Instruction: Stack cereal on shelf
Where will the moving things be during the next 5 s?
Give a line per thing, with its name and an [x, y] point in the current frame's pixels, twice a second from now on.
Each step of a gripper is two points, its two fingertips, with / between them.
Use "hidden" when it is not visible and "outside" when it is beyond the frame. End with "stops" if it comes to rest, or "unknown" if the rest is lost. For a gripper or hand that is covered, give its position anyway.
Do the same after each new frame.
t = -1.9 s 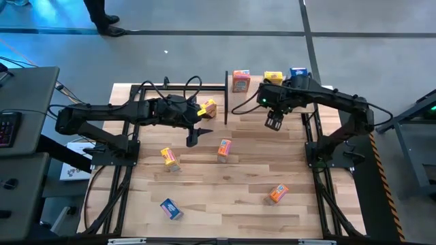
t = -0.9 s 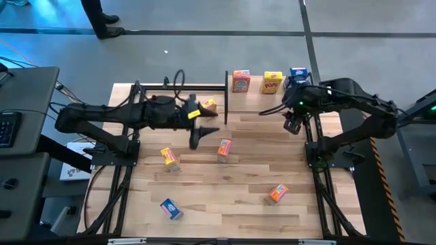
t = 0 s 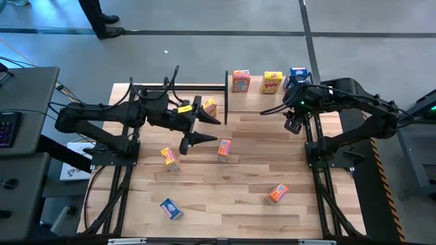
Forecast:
robot's left gripper: [221, 123]/[218, 138] [223, 124]/[220, 139] [225, 112]/[227, 124] [227, 127]/[225, 142] [226, 118]/[227, 130] [223, 114]/[228, 123] [232, 126]/[239, 135] [230, 134]/[238, 141] [224, 136]/[233, 143] [225, 140]/[233, 146] [221, 140]/[230, 145]

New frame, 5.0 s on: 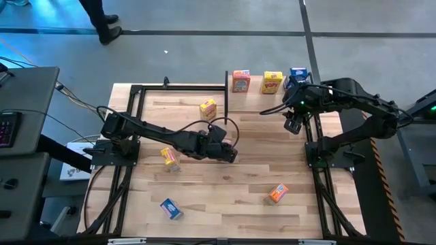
pink and orange cereal box: hidden [224, 150] [224, 150] [225, 150] [225, 150] [225, 150] [229, 149] [235, 148] [239, 138] [241, 111] [240, 91]
robot's left gripper: [221, 140]/[230, 145] [221, 142]/[231, 147] [221, 142]/[230, 147] [221, 143]/[230, 149] [221, 145]/[230, 150] [219, 144]/[228, 150] [222, 145]/[227, 149] [227, 146]/[232, 151] [240, 135]/[244, 141] [241, 101]/[243, 109] [237, 86]/[239, 93]

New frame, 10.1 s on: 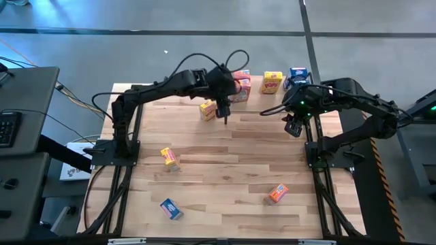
robot's left gripper: [229, 91]/[231, 100] [231, 87]/[233, 96] [233, 88]/[235, 97] [239, 96]/[241, 106] [242, 95]/[244, 104] [237, 92]/[239, 101] [230, 96]/[233, 105] [213, 111]/[217, 120] [200, 116]/[205, 125] [198, 130]/[205, 137] [189, 152]/[199, 156]

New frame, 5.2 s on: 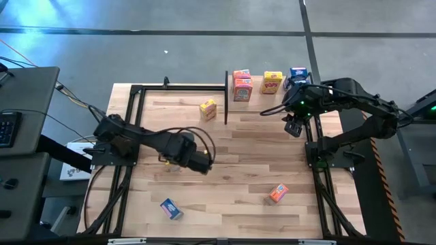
yellow cereal box: [170, 159] hidden hidden hidden hidden hidden hidden hidden [204, 153] [218, 154] [224, 149]
robot's left gripper: [184, 158]/[194, 159] [170, 167]/[180, 165] [162, 166]/[176, 161] [160, 158]/[173, 153] [162, 156]/[174, 152] [164, 155]/[172, 153] [166, 154]/[174, 153] [179, 148]/[186, 149] [204, 149]/[208, 154] [216, 146]/[219, 153] [219, 141]/[221, 148]

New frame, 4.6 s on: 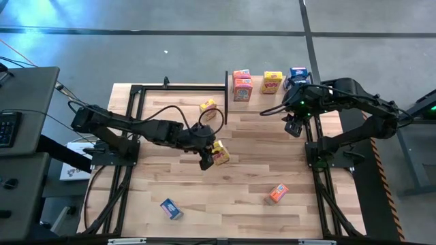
yellow cereal box: [219, 152] [225, 148] [228, 146] [229, 146] [234, 144] [238, 142] [241, 138] [243, 136] stops
robot's left gripper: [216, 144]/[219, 151] [221, 140]/[223, 147] [225, 139]/[226, 147] [225, 139]/[226, 147] [229, 137]/[231, 145] [232, 135]/[234, 143] [234, 131]/[236, 139] [236, 128]/[238, 136] stops
robot's right gripper: [282, 119]/[286, 111] [281, 119]/[284, 111] [279, 120]/[282, 112] [271, 124]/[273, 114] [261, 130]/[259, 116] [251, 137]/[248, 124] [248, 139]/[245, 125] [246, 137]/[243, 124] stops

